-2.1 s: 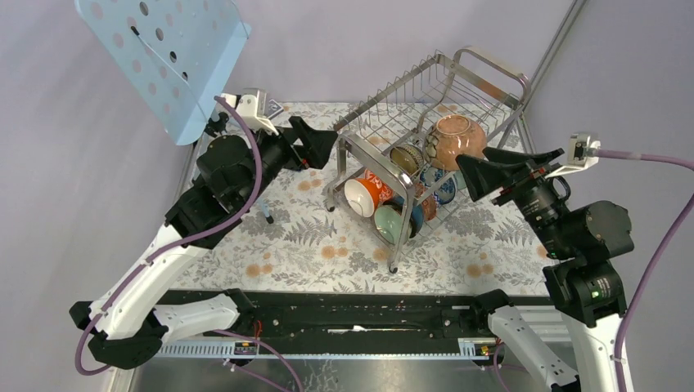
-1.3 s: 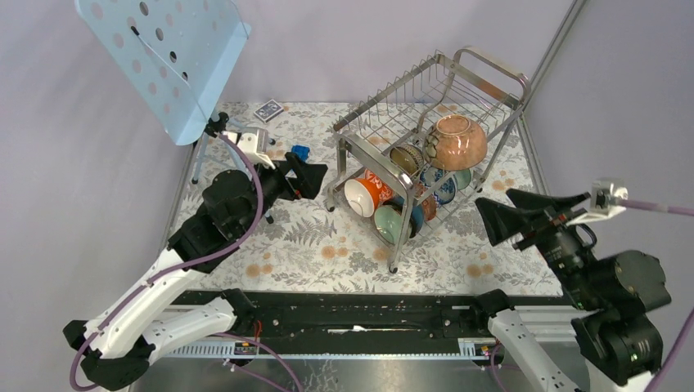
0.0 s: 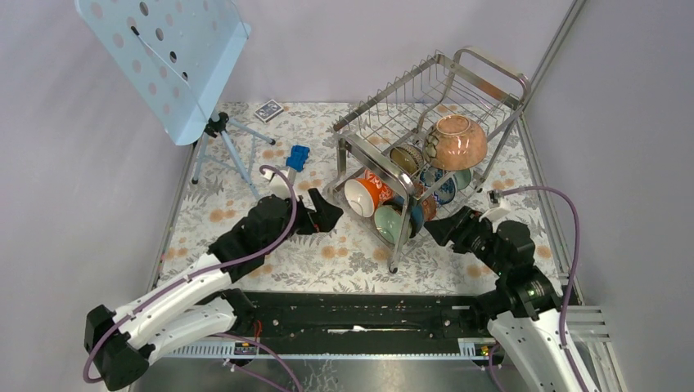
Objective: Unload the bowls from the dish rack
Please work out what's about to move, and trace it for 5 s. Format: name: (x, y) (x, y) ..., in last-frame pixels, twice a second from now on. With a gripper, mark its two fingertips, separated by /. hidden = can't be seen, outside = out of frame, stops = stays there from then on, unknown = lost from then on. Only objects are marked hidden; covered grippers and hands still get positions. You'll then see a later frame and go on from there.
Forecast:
robot's left gripper: (316, 211)/(341, 209) (336, 223)/(351, 213) (335, 215)/(348, 204) (323, 221)/(340, 210) (323, 182)/(350, 183) (335, 172)/(353, 179) (346, 162)/(354, 164) stops
robot's right gripper: (425, 222)/(440, 226) (419, 222)/(434, 225) (413, 238)/(426, 231) (419, 229)/(435, 216) (421, 217)/(440, 204) (420, 221)/(438, 207) (417, 224)/(435, 211) (406, 232)/(420, 214) (404, 222)/(418, 205) (386, 227)/(398, 213) (392, 217)/(400, 210)

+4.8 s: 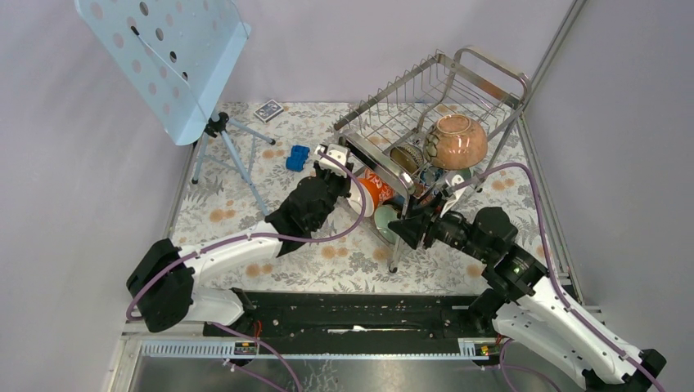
metal dish rack: (427, 155) (429, 147) (433, 131) (436, 123) stops
glossy peach bowl: (455, 143) (458, 131) (460, 112) (461, 101) stops
robot's left gripper: (346, 160)/(352, 162) (349, 153)/(354, 154) (354, 135)/(359, 137) (358, 123)/(363, 124) (335, 137)/(362, 142) (305, 154)/(337, 150) (308, 188)/(335, 179) (311, 198)/(336, 189) (311, 201)/(336, 192) (310, 199)/(335, 191) (300, 181)/(328, 176)
robot's right gripper: (389, 221)/(398, 212) (393, 208)/(402, 202) (399, 185)/(409, 182) (400, 171)/(411, 170) (396, 200)/(423, 192) (418, 212)/(449, 206) (469, 193)/(505, 205) (498, 118)/(536, 139) (501, 41)/(535, 65) (497, 102)/(510, 119) (496, 135)/(512, 150)

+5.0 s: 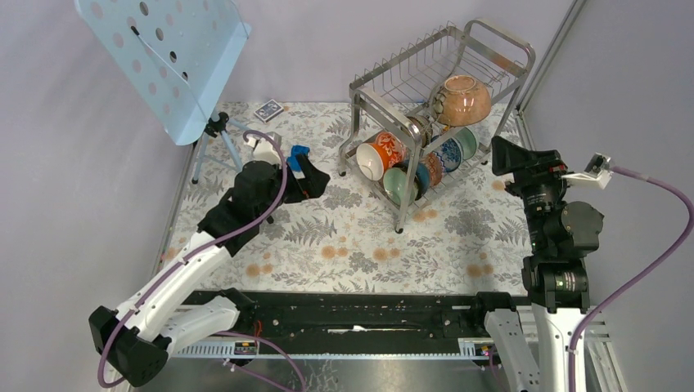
glossy peach bowl: (461, 101) (461, 101) (461, 101) (461, 101) (461, 101) (461, 101) (461, 100) (461, 100) (465, 97) (465, 82) (465, 65)
robot's left gripper: (300, 180)/(328, 176) (293, 181)/(321, 176) (288, 183)/(316, 180) (284, 186)/(312, 183) (288, 185)/(316, 182) (294, 184)/(322, 180) stops
robot's right gripper: (496, 136)/(513, 151) (477, 135)/(493, 146) (485, 123)/(491, 134) (475, 133)/(470, 145) (486, 127)/(478, 134) (483, 117)/(476, 125) (482, 112)/(475, 117) (480, 105)/(473, 109) (476, 102)/(474, 103) (473, 84)/(473, 84) (477, 62)/(477, 62)

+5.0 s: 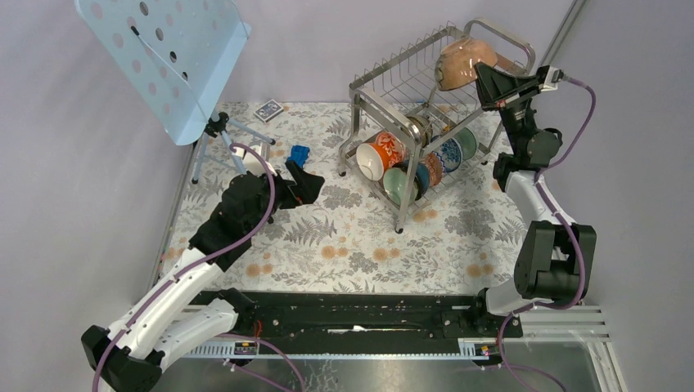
glossy peach bowl: (466, 65) (440, 67) (424, 82) (384, 117) (342, 179) (357, 222) (370, 247) (365, 273) (364, 288) stops
robot's left gripper: (295, 181)/(322, 177) (286, 184)/(314, 179) (269, 182)/(298, 177) (265, 191)/(295, 185) (260, 194)/(290, 187) (255, 204)/(285, 194) (281, 221)/(308, 214) (296, 226)/(324, 229) (323, 243)/(348, 261) (336, 255)/(354, 271) (348, 266)/(352, 270)
robot's right gripper: (476, 63)/(476, 63) (443, 48)/(443, 48) (423, 100)/(423, 100) (404, 128)/(404, 128) (318, 211)/(318, 211) (358, 253)/(358, 253) (363, 274)/(363, 274) (368, 303)/(368, 303) (373, 309)/(373, 309) stops

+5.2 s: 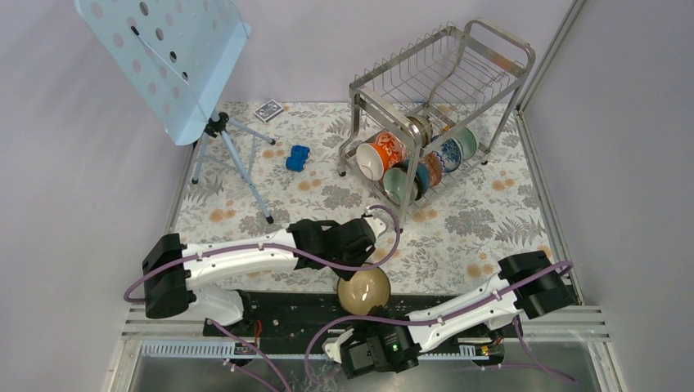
glossy peach bowl: (363, 290) (361, 290) (363, 287) (359, 267) (344, 249) (321, 244) (298, 224) (307, 194) (312, 180) (312, 175) (312, 173)
robot's left gripper: (347, 263)/(354, 271) (348, 271)/(348, 271) (347, 272)/(347, 272) (340, 255)/(341, 255) (321, 244)/(321, 244) (297, 248)/(298, 248) (276, 234)/(276, 234) (290, 204)/(290, 204) (297, 189)/(297, 189) (295, 186)/(299, 184) (290, 193)/(311, 175)
robot's right gripper: (374, 308)/(374, 308) (374, 308)/(374, 308) (373, 315)/(364, 294) (352, 323)/(349, 286) (327, 299)/(347, 262) (321, 270)/(351, 246) (344, 277)/(373, 256) (345, 284)/(371, 263) (352, 284)/(379, 263) (356, 279)/(383, 259) (357, 274)/(386, 255)

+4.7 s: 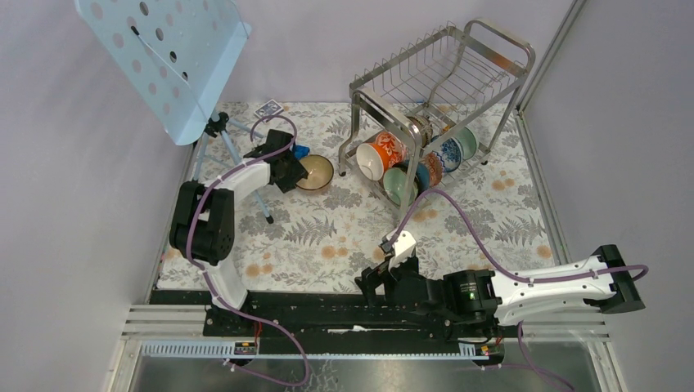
robot's left gripper: (294, 186)/(305, 177) (292, 192)/(316, 176) (300, 220)/(325, 213) (316, 211)/(338, 203) (340, 193)/(358, 183) (360, 174)/(374, 166) (368, 158)/(378, 152) (371, 164)/(382, 158) (374, 158)/(382, 154) (376, 158)/(383, 154) (380, 157)/(383, 156)
robot's right gripper: (356, 278)/(384, 258) (356, 267)/(386, 247) (387, 225)/(419, 218) (437, 208)/(463, 213) (448, 208)/(467, 220) (437, 220)/(454, 230) (435, 229)/(451, 238) stops

